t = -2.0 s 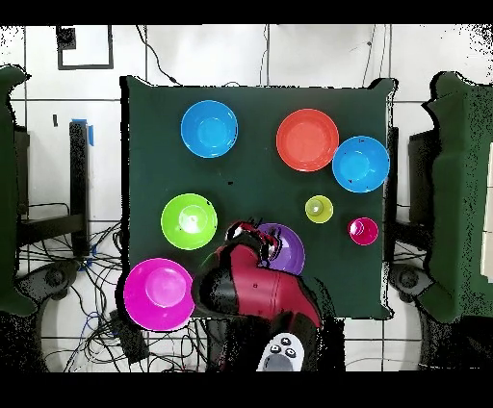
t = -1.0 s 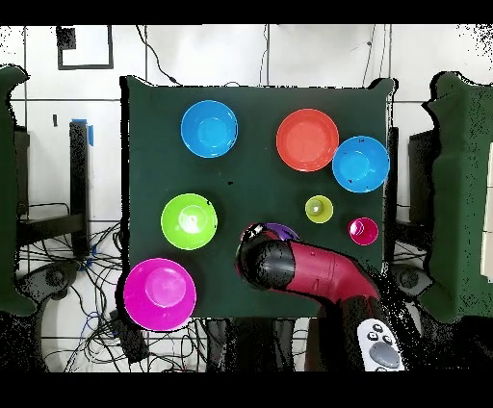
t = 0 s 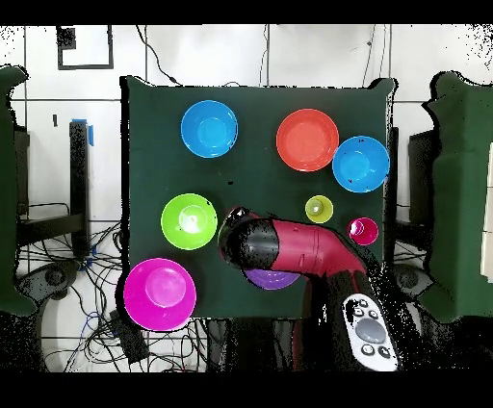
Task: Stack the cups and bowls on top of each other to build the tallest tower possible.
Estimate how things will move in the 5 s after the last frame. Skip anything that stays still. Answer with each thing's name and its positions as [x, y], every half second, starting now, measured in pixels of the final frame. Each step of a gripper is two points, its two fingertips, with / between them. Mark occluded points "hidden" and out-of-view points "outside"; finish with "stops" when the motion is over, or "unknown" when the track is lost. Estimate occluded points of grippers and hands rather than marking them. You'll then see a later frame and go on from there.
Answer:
gripper: [247, 217]/[260, 226] [236, 198]/[250, 206] [232, 193]/[246, 200] [230, 191]/[244, 198] [229, 182]/[242, 189] [234, 173]/[247, 180] [232, 164]/[245, 171] [231, 154]/[244, 162] [232, 144]/[244, 152] [223, 140]/[235, 148] [215, 141]/[227, 149]

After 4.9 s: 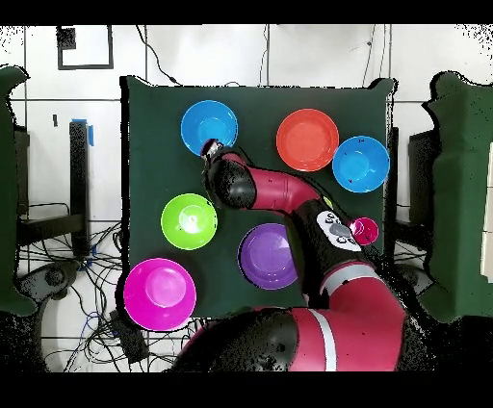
gripper: [215, 141]/[228, 148] [208, 139]/[220, 147] [206, 139]/[218, 147] [206, 135]/[219, 143] [207, 127]/[220, 135] [214, 127]/[226, 136] [232, 132]/[244, 141] [237, 133]/[248, 142] [233, 132]/[243, 141] [228, 133]/[239, 142] [224, 133]/[235, 142]

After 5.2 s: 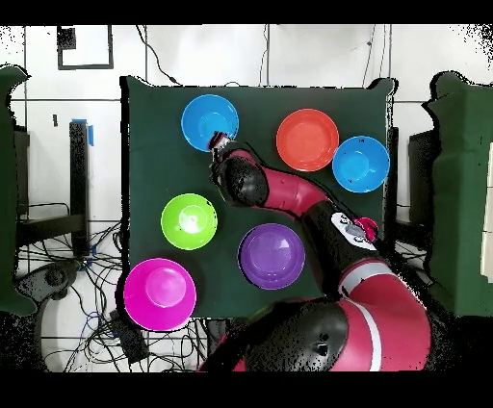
gripper: [220, 133]/[231, 142] [209, 135]/[220, 143] [208, 135]/[220, 143] [214, 131]/[225, 140] [217, 130]/[228, 139] [217, 131]/[229, 140] [218, 135]/[230, 143] [220, 138]/[231, 146] [218, 141]/[229, 149] stops

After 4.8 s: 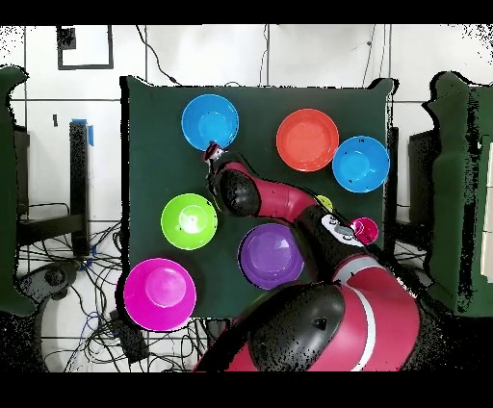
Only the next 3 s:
blue bowl: [210, 123] [210, 123] [203, 127] [197, 130] stops
gripper: [215, 143]/[226, 151] [220, 147]/[220, 147] [221, 145]/[221, 145] [222, 142]/[222, 142] [221, 141]/[221, 141] [221, 143]/[221, 143] [225, 145]/[225, 145]

